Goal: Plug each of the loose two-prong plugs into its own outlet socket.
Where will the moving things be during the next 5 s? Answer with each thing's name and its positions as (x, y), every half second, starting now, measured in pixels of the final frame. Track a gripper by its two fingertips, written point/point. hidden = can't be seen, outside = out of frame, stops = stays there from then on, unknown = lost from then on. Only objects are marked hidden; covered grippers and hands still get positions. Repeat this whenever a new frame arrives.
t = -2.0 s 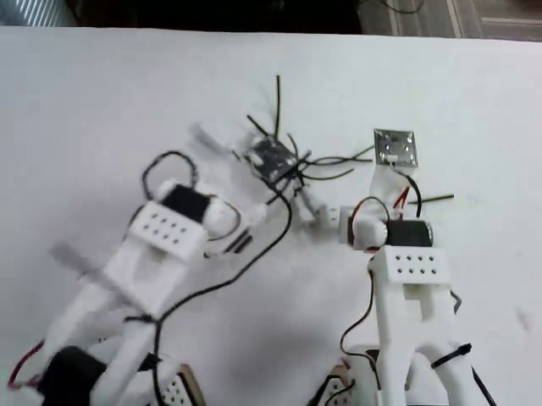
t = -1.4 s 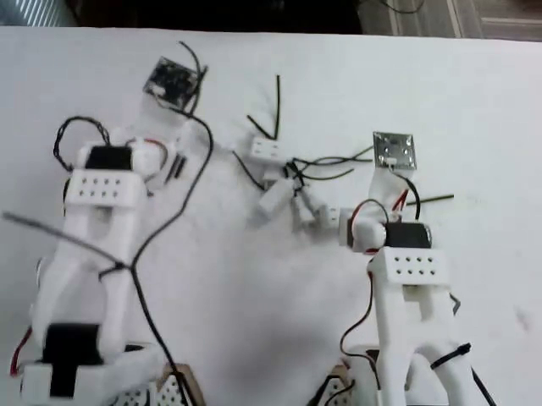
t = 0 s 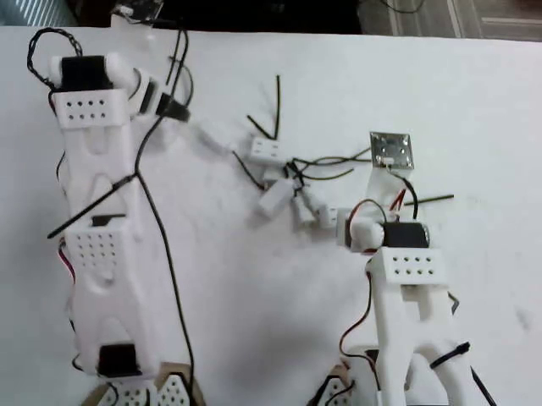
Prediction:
white outlet socket with black wire: (213, 139) (213, 139) (213, 139) (213, 139) (213, 136) (210, 139) (200, 151) (195, 152) (195, 152) (194, 154) (191, 168)
white outlet socket with black wire: (268, 151) (268, 151) (268, 151) (269, 151) (273, 146) (276, 141) stops
left gripper: (173, 103)/(187, 117) (161, 99)/(186, 128) (197, 121)/(210, 167) (214, 132)/(220, 174) (219, 131)/(223, 162) (220, 134)/(223, 155) (210, 143)/(212, 164) (201, 141)/(202, 167) (194, 137)/(198, 167) (194, 144)/(196, 171) (192, 157)/(193, 186)

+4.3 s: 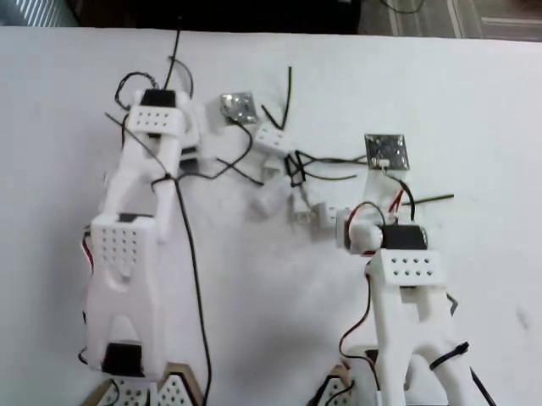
white outlet socket with black wire: (195, 152) (192, 156) (189, 187) (185, 208) (182, 199) (189, 230) (196, 245) (188, 234) stops
white outlet socket with black wire: (273, 197) (273, 197) (275, 206) (275, 211) (270, 204) (270, 204) (269, 203) (265, 200) stops
left gripper: (195, 142)/(198, 169) (193, 146)/(194, 173) (191, 172)/(191, 205) (186, 192)/(187, 228) (177, 193)/(186, 219) (187, 219)/(196, 248) (187, 225)/(199, 261) (169, 201)/(184, 234) (149, 212)/(166, 239) (127, 244)/(143, 255) (123, 262)/(137, 268)
right gripper: (347, 225)/(362, 225) (347, 225)/(362, 225) (347, 225)/(362, 225) (347, 225)/(362, 225) (347, 225)/(362, 225) (347, 225)/(362, 225) (347, 225)/(362, 225) (347, 225)/(362, 225) (335, 228)/(350, 226) (301, 226)/(317, 220) (280, 220)/(301, 210)

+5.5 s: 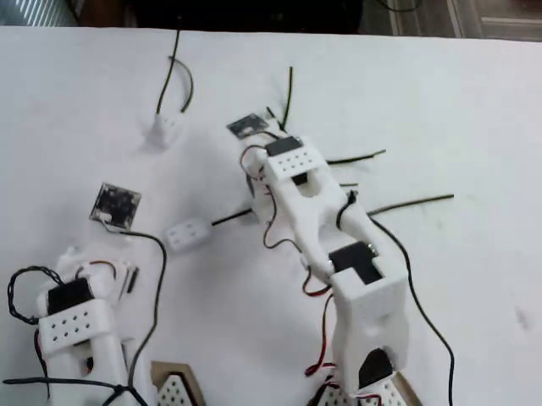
white outlet socket with black wire: (274, 140) (274, 140) (281, 149) (283, 148) (284, 148) (284, 148) (284, 148) (284, 148) (283, 150) (282, 157) (282, 157)
white two-prong plug with black wire: hidden (299, 211) (317, 213) (346, 237) (371, 257) (371, 258) (367, 258) (360, 257) stops
right gripper: (273, 217)/(300, 206) (291, 215)/(310, 208) (308, 213)/(325, 208) (338, 234)/(355, 232) (363, 252)/(380, 253) (363, 257)/(382, 258) (359, 259)/(379, 260) (351, 263)/(375, 261) (357, 247)/(381, 246) (368, 242)/(389, 231) (339, 259)/(364, 252)

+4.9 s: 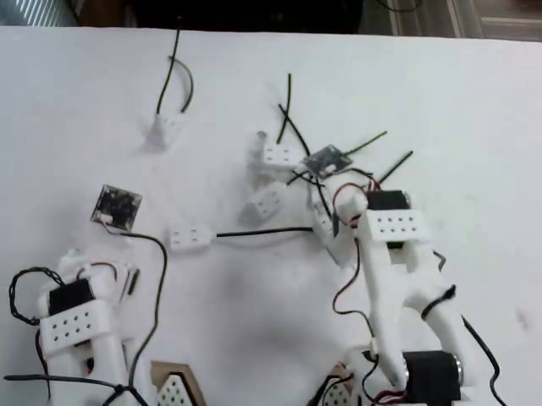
white two-prong plug with black wire: (357, 256) hidden hidden hidden (356, 258) (356, 258) (355, 256) (358, 254) (325, 231) (280, 227) (255, 243)
left gripper: (123, 267)/(136, 273) (123, 267)/(136, 273) (123, 267)/(136, 273) (123, 267)/(136, 273) (123, 267)/(136, 273) (123, 267)/(136, 273) (123, 267)/(136, 273) (123, 267)/(136, 273) (118, 243)/(135, 246) (113, 218)/(133, 216) (126, 193)/(161, 198)
right gripper: (340, 255)/(366, 249) (332, 272)/(359, 264) (334, 273)/(361, 266) (340, 269)/(366, 262) (344, 267)/(368, 260) (346, 263)/(368, 258) (346, 258)/(362, 255) (350, 255)/(367, 251) (323, 242)/(338, 234) (280, 244)/(294, 234) (243, 245)/(258, 237)

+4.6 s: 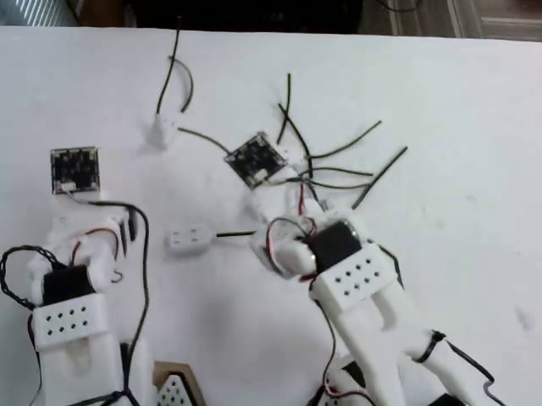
white outlet socket with black wire: (191, 238) (191, 238) (191, 238) (191, 238) (191, 238) (192, 237) (194, 236) (198, 230) (215, 213) (236, 238) (234, 249)
white two-prong plug with black wire: (269, 228) (252, 246) (254, 250) (259, 239) (285, 220) (301, 212) (321, 206) (339, 201) (349, 197) (351, 196) (335, 202)
left gripper: (113, 212)/(132, 210) (130, 188)/(168, 195) (194, 199)/(230, 210) (212, 220)/(245, 246) (147, 208)/(191, 232) (152, 215)/(191, 249) (178, 218)/(198, 247) (198, 217)/(204, 242) (204, 208)/(214, 231) (234, 228)/(248, 251) (215, 226)/(240, 253)
right gripper: (269, 247)/(283, 236) (236, 244)/(252, 237) (236, 243)/(254, 234) (240, 239)/(258, 231) (264, 223)/(282, 218) (286, 212)/(303, 209) (308, 201)/(326, 201) (329, 191)/(346, 194) (340, 187)/(357, 190) (342, 185)/(359, 188) (324, 192)/(341, 194)

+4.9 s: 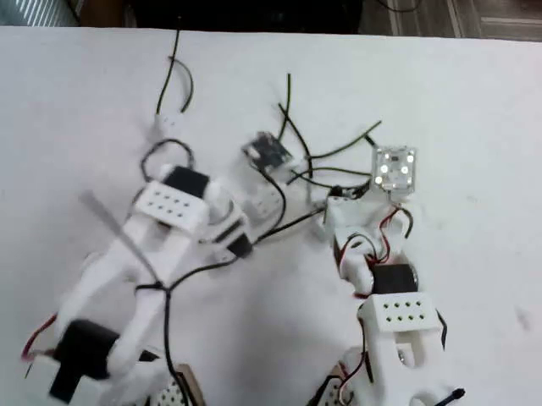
white outlet socket with black wire: (233, 250) (239, 248) stops
white two-prong plug with black wire: (346, 197) (288, 221) (229, 245) (225, 247) (228, 240) (227, 241) (228, 244) (229, 248) (232, 244) (233, 249) (230, 244)
left gripper: (227, 224)/(250, 254) (168, 236)/(199, 252) (108, 247)/(148, 250) (108, 247)/(148, 250) (108, 247)/(148, 250) (109, 247)/(148, 251) (109, 248)/(149, 251) (110, 249)/(151, 252) (125, 250)/(167, 260) (173, 250)/(212, 287) (195, 245)/(230, 283)
right gripper: (336, 186)/(354, 189) (274, 214)/(291, 213) (212, 243)/(228, 236) (209, 245)/(225, 238) (213, 238)/(229, 231) (213, 239)/(229, 232) (214, 247)/(229, 238) (216, 255)/(229, 244) (231, 230)/(251, 220) (295, 203)/(324, 196) (314, 196)/(346, 191)

